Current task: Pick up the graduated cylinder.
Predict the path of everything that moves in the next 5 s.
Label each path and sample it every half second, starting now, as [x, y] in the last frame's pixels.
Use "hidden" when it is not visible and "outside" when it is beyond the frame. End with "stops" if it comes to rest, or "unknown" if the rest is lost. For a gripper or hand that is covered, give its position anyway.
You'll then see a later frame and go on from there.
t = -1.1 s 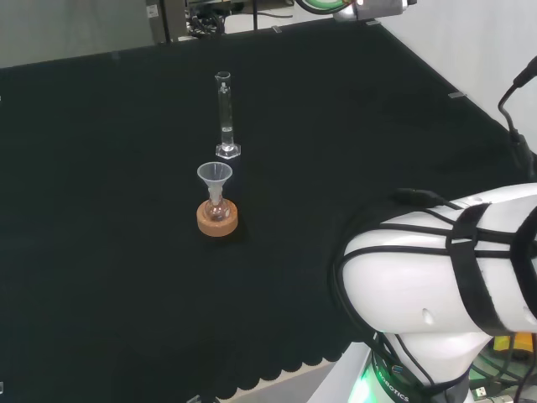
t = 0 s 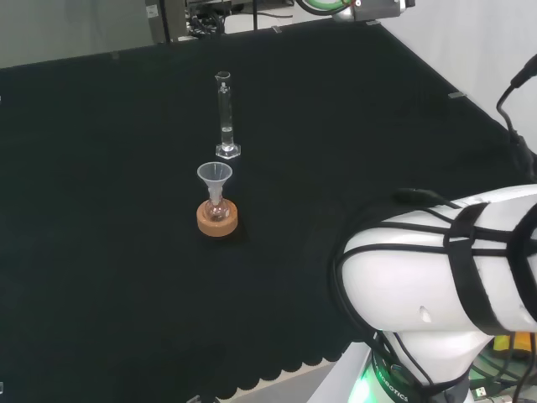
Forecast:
robot's hand: outside outside [278, 6] [264, 36] [253, 60] [252, 76] [247, 90] [241, 100] [234, 100] [226, 104] [223, 103]

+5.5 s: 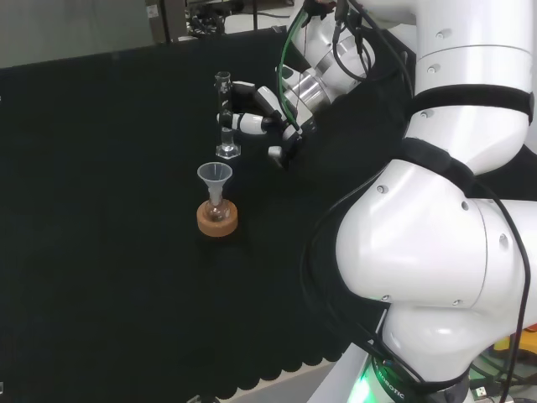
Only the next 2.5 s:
clear glass graduated cylinder: [226, 117] [226, 116] [227, 115] [229, 113] [235, 107] [240, 101]

